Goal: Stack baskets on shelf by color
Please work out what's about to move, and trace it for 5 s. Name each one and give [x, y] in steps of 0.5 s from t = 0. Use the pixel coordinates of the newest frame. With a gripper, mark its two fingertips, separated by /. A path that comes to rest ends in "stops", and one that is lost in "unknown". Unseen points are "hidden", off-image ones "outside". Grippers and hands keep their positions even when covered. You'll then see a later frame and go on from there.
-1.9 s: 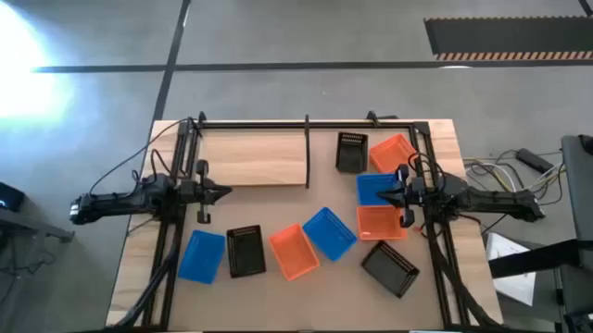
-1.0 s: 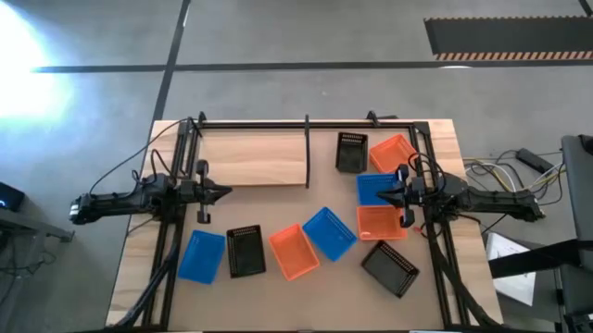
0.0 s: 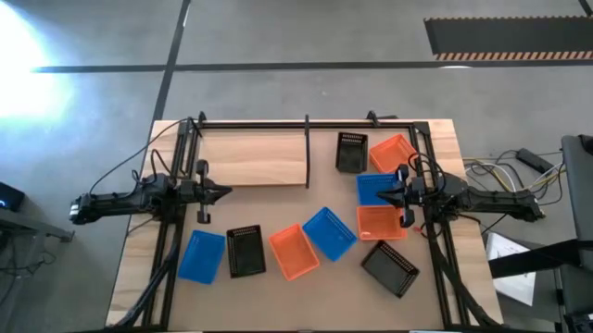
black plastic basket: [246, 251] [246, 251] [246, 251] [246, 251] [246, 251] [246, 251] [246, 251] [246, 250] [246, 247] [246, 245] [260, 213]
robot's left gripper: [234, 191]/[234, 191] [234, 191]/[234, 191] [234, 191]/[234, 191] [234, 191]/[234, 191] [225, 179]/[225, 179] [264, 188]/[264, 188] [271, 239]/[271, 239] [252, 266]/[254, 273] [245, 267]/[248, 278] [250, 269]/[250, 269] [259, 228]/[259, 228]

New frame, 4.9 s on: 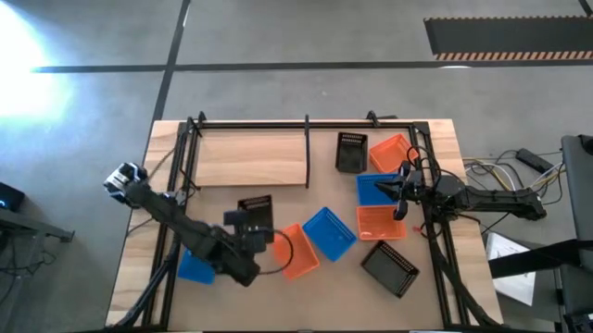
black plastic basket: [257, 220] [276, 186] [292, 157] [294, 156] stops
robot's left gripper: [257, 241]/[257, 241] [281, 182]/[281, 182] [292, 179]/[292, 179] [297, 173]/[297, 174] [298, 169]/[299, 174] [298, 168]/[299, 172] [298, 167]/[298, 170] [296, 167]/[297, 170] [296, 166]/[298, 172] [283, 169]/[285, 175] [236, 246]/[235, 253]

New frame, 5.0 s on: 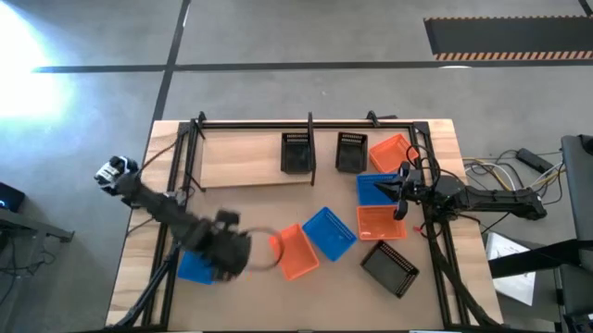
blue plastic basket: [202, 256] [202, 256] [202, 256] [201, 262] [221, 206] [234, 162] [221, 161] [216, 158] stops
robot's left gripper: [236, 246]/[235, 253] [201, 276]/[201, 283] [197, 279]/[197, 290] [208, 286]/[208, 287] [253, 241]/[253, 241] [239, 177]/[239, 177] [226, 179]/[226, 179] [220, 177]/[220, 177] [219, 174]/[219, 177] [224, 177]/[226, 183] [287, 224]/[287, 230]

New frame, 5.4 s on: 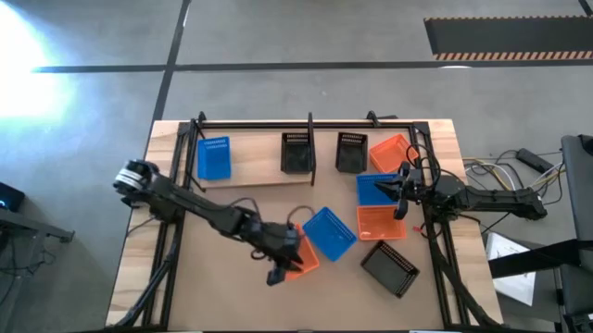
orange plastic basket: [294, 252] [294, 252] [294, 252] [291, 245] [277, 212] [263, 179] [258, 157] [258, 153] stops
robot's left gripper: [303, 264]/[302, 270] [301, 271]/[300, 281] [304, 266]/[304, 276] [300, 266]/[301, 277] [293, 263]/[293, 263] [262, 214]/[262, 214] [258, 174]/[258, 174] [257, 170]/[257, 170] [256, 170]/[256, 170] [255, 165]/[255, 172] [265, 184]/[265, 191]
robot's right gripper: [373, 184]/[373, 184] [373, 184]/[373, 184] [373, 185]/[373, 185] [373, 185]/[373, 185] [372, 185]/[372, 185] [371, 189]/[371, 189] [370, 190]/[370, 190] [370, 188]/[370, 188] [370, 188]/[370, 188] [370, 188]/[370, 188] [368, 200]/[368, 200]

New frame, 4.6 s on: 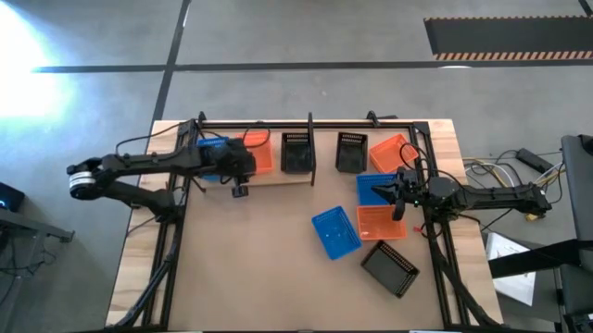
orange plastic basket: [394, 154] [394, 154] [394, 154] [394, 154] [389, 158] [364, 174] [337, 195] [300, 233] [291, 249] [291, 254] [289, 257]
robot's left gripper: [254, 165]/[255, 172] [271, 195]/[272, 200] [305, 237]/[305, 241] [310, 243]/[311, 247] [309, 247]/[309, 251] [311, 246]/[312, 250] [293, 256]/[293, 260] [283, 261]/[281, 268] [272, 244]/[267, 257] [273, 251]/[271, 256] [272, 264]/[271, 264]
robot's right gripper: [370, 188]/[370, 188] [367, 201]/[367, 201] [379, 168]/[379, 168] [368, 160]/[375, 154] [373, 159]/[376, 157] [370, 160]/[370, 160] [343, 222]/[343, 222] [308, 256]/[308, 256] [308, 268]/[308, 268] [310, 271]/[310, 271] [307, 272]/[305, 270]

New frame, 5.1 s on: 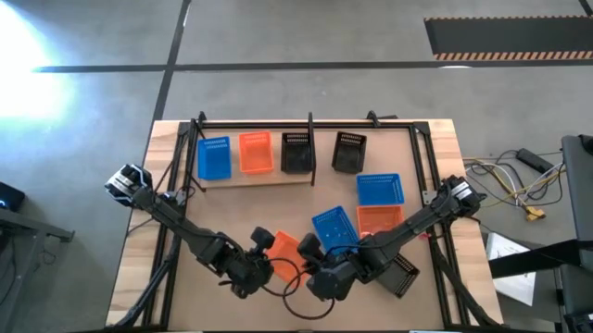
orange plastic basket: [288, 258] [282, 236] [267, 172] [257, 143] [256, 151] stops
robot's left gripper: [271, 265]/[271, 265] [269, 264]/[269, 264] [271, 183]/[271, 183] [262, 160]/[262, 160] [265, 163]/[265, 163] [266, 167]/[266, 167] [271, 159]/[278, 163] [262, 171]/[260, 180] [255, 167]/[255, 173] [258, 170]/[258, 171] [258, 169]/[258, 170]
robot's right gripper: [305, 269]/[302, 265] [325, 257]/[322, 248] [346, 249]/[346, 243] stops

